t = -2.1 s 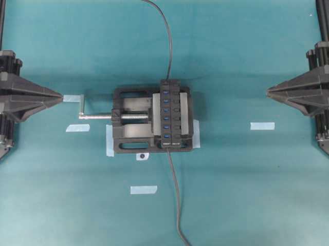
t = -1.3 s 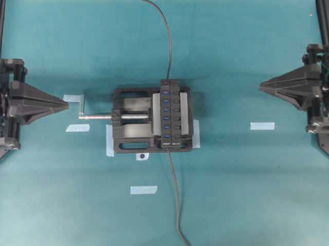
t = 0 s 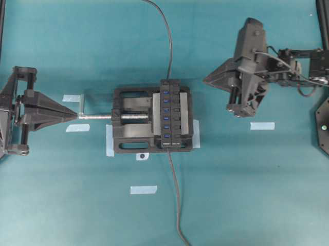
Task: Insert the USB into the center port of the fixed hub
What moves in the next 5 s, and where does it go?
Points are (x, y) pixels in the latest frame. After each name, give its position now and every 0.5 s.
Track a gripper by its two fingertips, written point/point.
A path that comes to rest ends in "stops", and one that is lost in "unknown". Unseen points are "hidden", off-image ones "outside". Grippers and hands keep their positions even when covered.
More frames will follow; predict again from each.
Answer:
robot's right gripper: (205, 79)/(205, 79) (195, 77)/(195, 77) (182, 76)/(182, 76) (176, 76)/(176, 76) (176, 77)/(176, 75) (172, 92)/(176, 62) (166, 90)/(171, 62) (163, 90)/(168, 62) (162, 87)/(166, 63) (163, 82)/(164, 75) (163, 82)/(164, 78)

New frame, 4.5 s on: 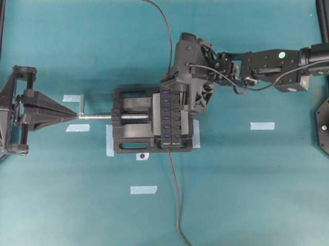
robot's right gripper: (163, 83)/(164, 75) (163, 82)/(164, 78) (163, 80)/(163, 77) (162, 77)/(162, 74) (164, 89)/(164, 85) (163, 94)/(163, 90) (161, 96)/(161, 93) (162, 95)/(162, 92) (163, 98)/(163, 95) (162, 101)/(162, 98) (163, 103)/(163, 100)

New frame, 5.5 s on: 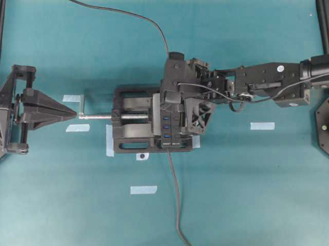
robot's right gripper: (162, 104)/(163, 101) (163, 107)/(163, 104) (164, 108)/(164, 104) (166, 108)/(167, 105) (168, 110)/(168, 107) (169, 110)/(169, 107) (168, 110)/(168, 106) (168, 119)/(170, 100) (168, 120)/(170, 98) (168, 119)/(170, 97) (174, 116)/(177, 93)

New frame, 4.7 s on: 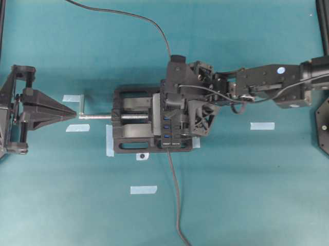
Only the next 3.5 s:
robot's right gripper: (168, 117)/(170, 95) (175, 115)/(178, 92) stops

